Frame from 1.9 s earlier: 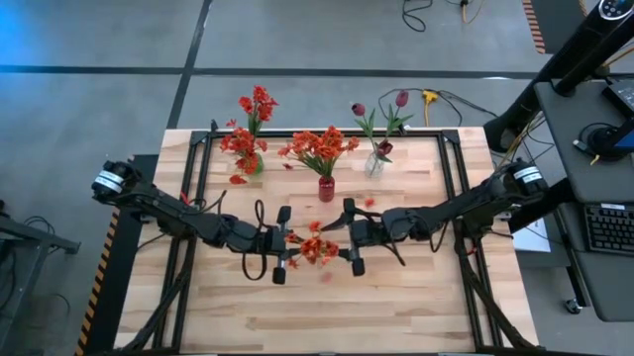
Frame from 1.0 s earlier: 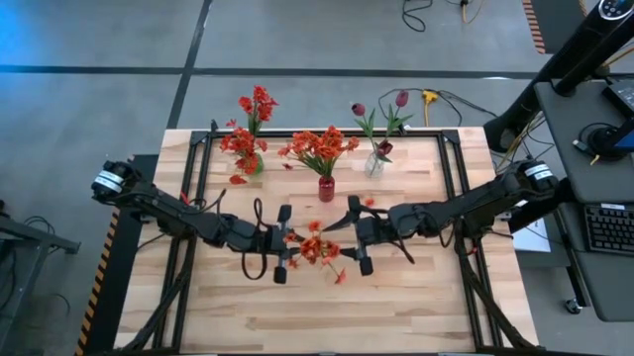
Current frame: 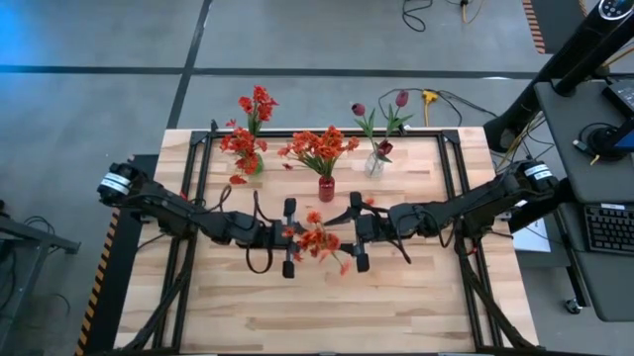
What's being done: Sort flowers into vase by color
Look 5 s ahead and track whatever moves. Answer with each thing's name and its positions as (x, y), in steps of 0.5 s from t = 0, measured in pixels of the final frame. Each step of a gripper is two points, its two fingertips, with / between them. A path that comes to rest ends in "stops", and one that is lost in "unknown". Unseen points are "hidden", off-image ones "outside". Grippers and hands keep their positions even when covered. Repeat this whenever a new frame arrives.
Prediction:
orange flower bunch: (318, 244) (322, 244) (331, 242) (337, 239) (341, 227) (349, 201) (352, 178) (343, 172) (340, 171) (341, 178) (342, 181)
robot's left gripper: (326, 238)/(326, 238) (327, 238)/(327, 239) (336, 239)/(336, 240) (337, 232)/(337, 235) (332, 227)/(334, 243) (300, 213)/(301, 232) (273, 196)/(276, 212) (266, 190)/(270, 206) (281, 200)/(285, 215) (296, 198)/(304, 216) (310, 189)/(321, 206)
robot's right gripper: (324, 243)/(322, 225) (324, 243)/(322, 225) (324, 244)/(323, 226) (324, 240)/(323, 230) (325, 235)/(325, 232) (331, 210)/(332, 207) (332, 176)/(333, 174) (325, 173)/(326, 171) (325, 172)/(326, 170) (330, 176)/(331, 174) (331, 180)/(332, 178)

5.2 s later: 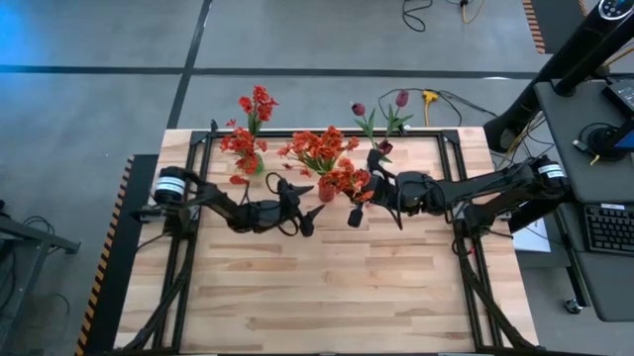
orange flower bunch: (343, 182) (344, 180) (344, 181) (344, 182) (342, 181) (341, 180) (340, 179) (340, 179) (340, 179) (339, 175) (336, 166)
robot's left gripper: (313, 188)/(324, 204) (317, 182)/(327, 198) (322, 183)/(332, 200) (322, 180)/(332, 196) stops
robot's right gripper: (330, 180)/(330, 177) (330, 177)/(331, 174) (330, 177)/(331, 175) (330, 178)/(331, 175) (330, 178)/(330, 176) (328, 177)/(329, 174) (328, 177)/(329, 174) (328, 177)/(329, 174) (328, 177)/(329, 174) (326, 179)/(327, 176) (325, 166)/(326, 164)

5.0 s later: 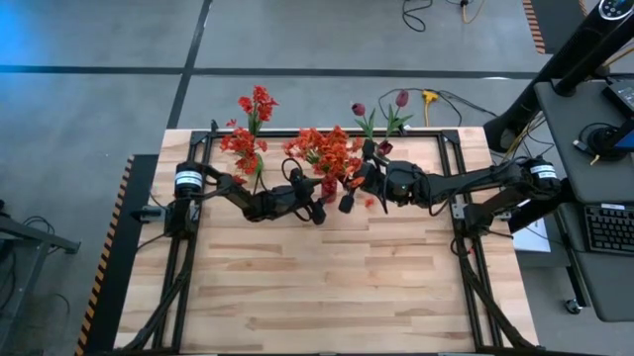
orange flower bunch: (336, 166) (334, 167) (332, 168) (332, 175) (339, 162) (333, 166) (325, 172) (324, 175) stops
robot's right gripper: (325, 166)/(326, 164) (324, 167)/(325, 165) (321, 169)/(322, 167) (322, 173)/(323, 171) (324, 168)/(324, 168) (321, 171)/(321, 170) (317, 176)/(317, 176) (318, 176)/(319, 175) (318, 183)/(321, 173) (324, 186)/(329, 174) (333, 189)/(337, 177)

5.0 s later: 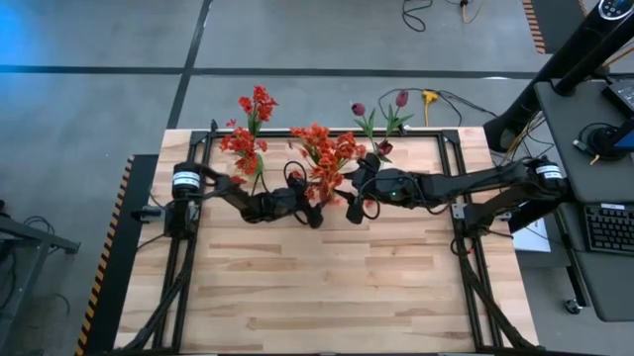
robot's left gripper: (323, 184)/(331, 198) (310, 184)/(317, 199) (303, 210)/(306, 229) (289, 226)/(290, 248) (276, 217)/(277, 239) (270, 203)/(271, 224) (251, 196)/(253, 217) (244, 194)/(245, 215) (240, 193)/(242, 214) (249, 202)/(249, 221) (251, 206)/(251, 226)
robot's right gripper: (333, 189)/(337, 177) (339, 195)/(343, 183) (352, 217)/(353, 204) (356, 233)/(356, 219) (351, 229)/(351, 214) (360, 218)/(359, 203) (382, 209)/(381, 195) (398, 208)/(397, 193) (408, 209)/(407, 194) (408, 213)/(407, 199) (404, 202)/(406, 189)

